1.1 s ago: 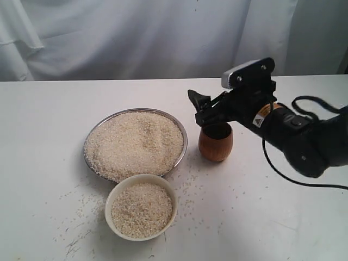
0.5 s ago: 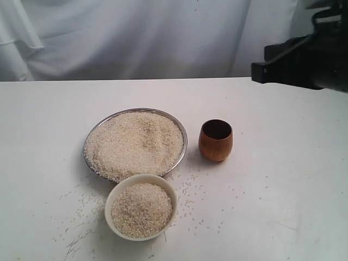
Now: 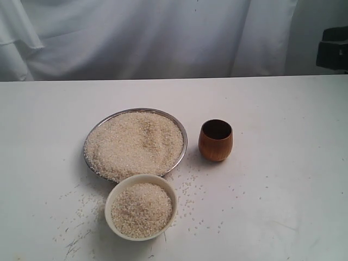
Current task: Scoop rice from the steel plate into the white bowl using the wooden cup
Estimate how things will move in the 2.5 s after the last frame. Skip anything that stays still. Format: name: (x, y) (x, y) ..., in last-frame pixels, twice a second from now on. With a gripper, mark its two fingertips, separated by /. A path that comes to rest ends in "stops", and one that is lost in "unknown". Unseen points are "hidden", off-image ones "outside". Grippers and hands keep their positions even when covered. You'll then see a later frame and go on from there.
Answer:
robot's right gripper: (331, 35)/(331, 35) outside outside outside stops

